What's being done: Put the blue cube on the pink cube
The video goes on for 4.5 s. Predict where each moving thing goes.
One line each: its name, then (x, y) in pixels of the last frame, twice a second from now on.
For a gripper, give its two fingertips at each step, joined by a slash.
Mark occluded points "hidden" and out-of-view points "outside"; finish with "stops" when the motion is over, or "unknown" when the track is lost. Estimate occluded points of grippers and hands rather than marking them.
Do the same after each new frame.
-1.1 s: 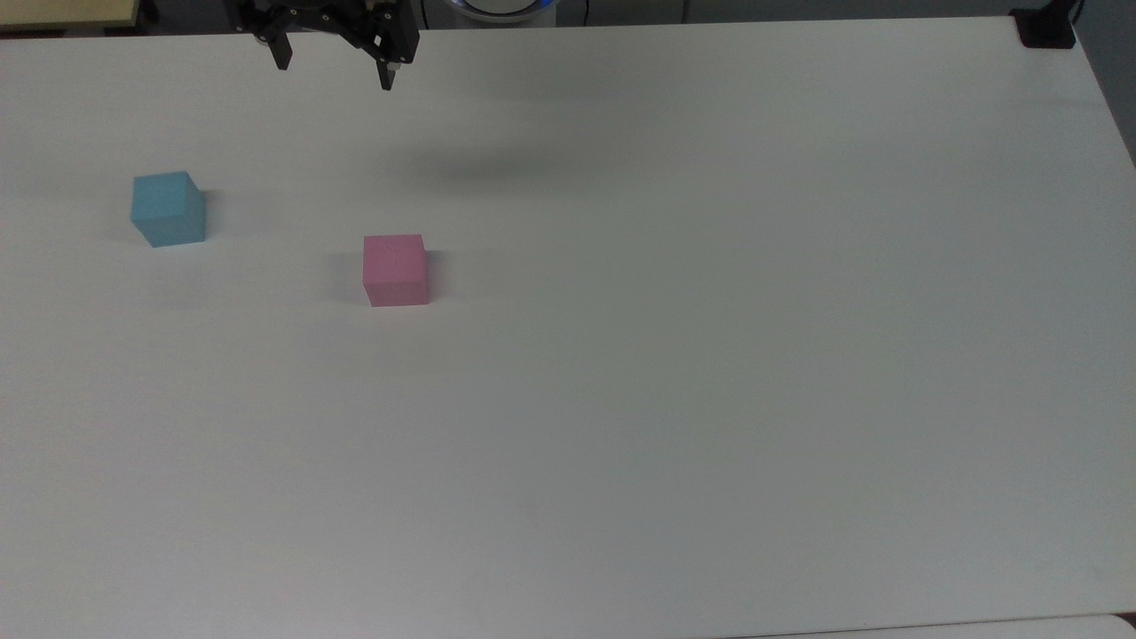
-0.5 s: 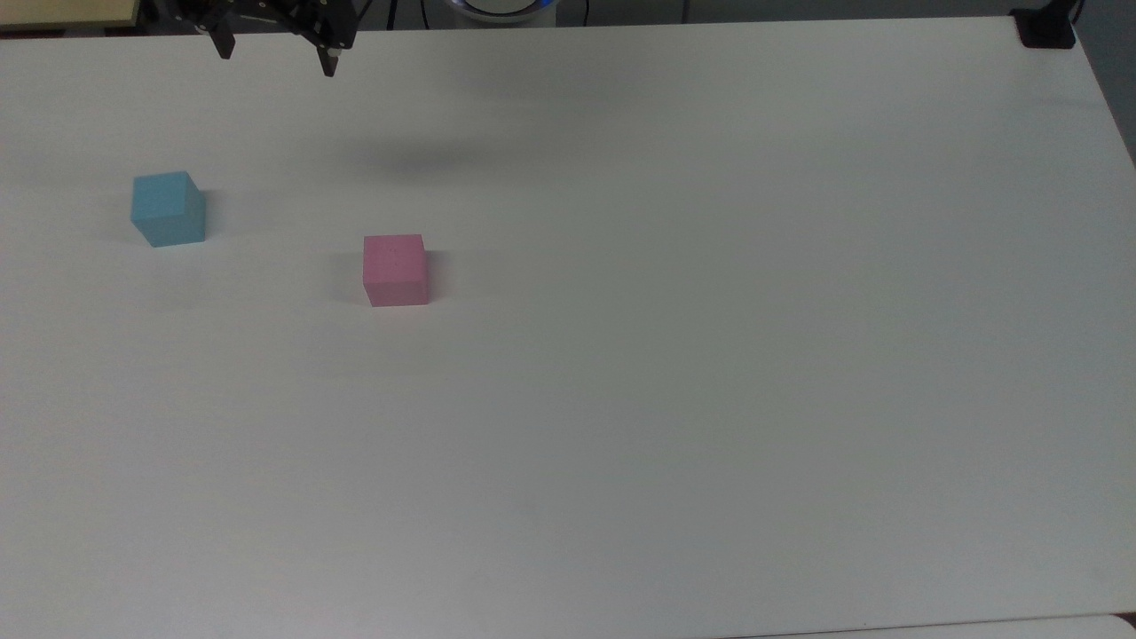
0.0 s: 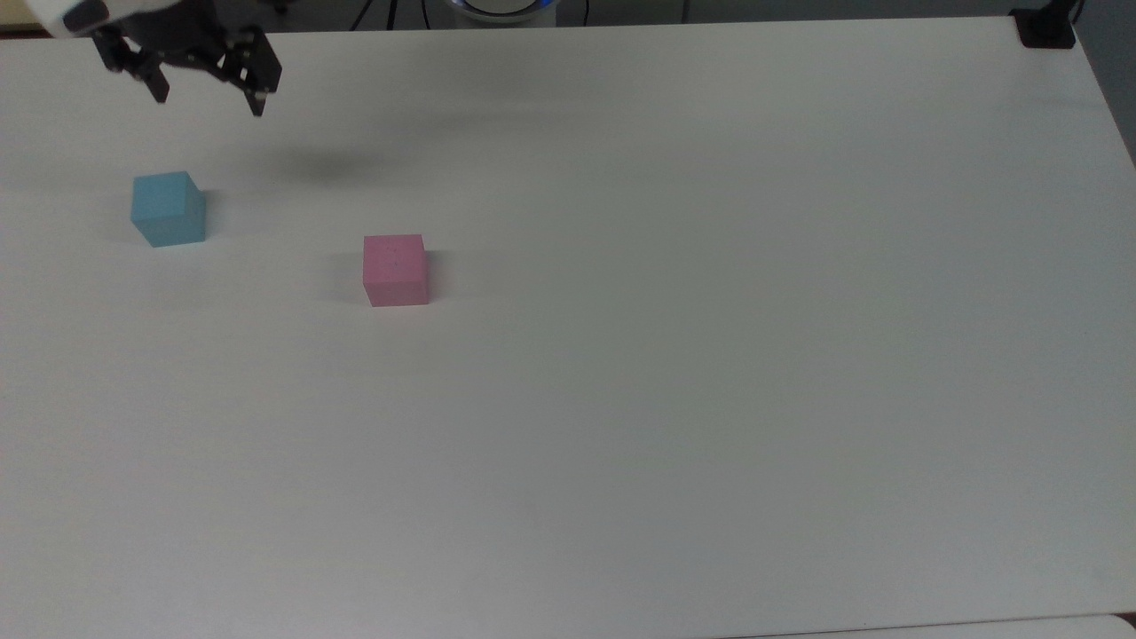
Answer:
blue cube: (169, 208) (169, 208) (168, 208) (172, 192) (240, 139) (372, 195) (370, 229) (383, 241) stops
gripper: (168, 99)/(256, 112) (115, 145)/(201, 148) (116, 201)/(198, 202) (136, 206)/(188, 207) (214, 132)/(271, 128) (350, 202)/(405, 198) (339, 231)/(393, 228) (346, 239)/(408, 235) (327, 232)/(413, 230) (315, 96)/(409, 106)

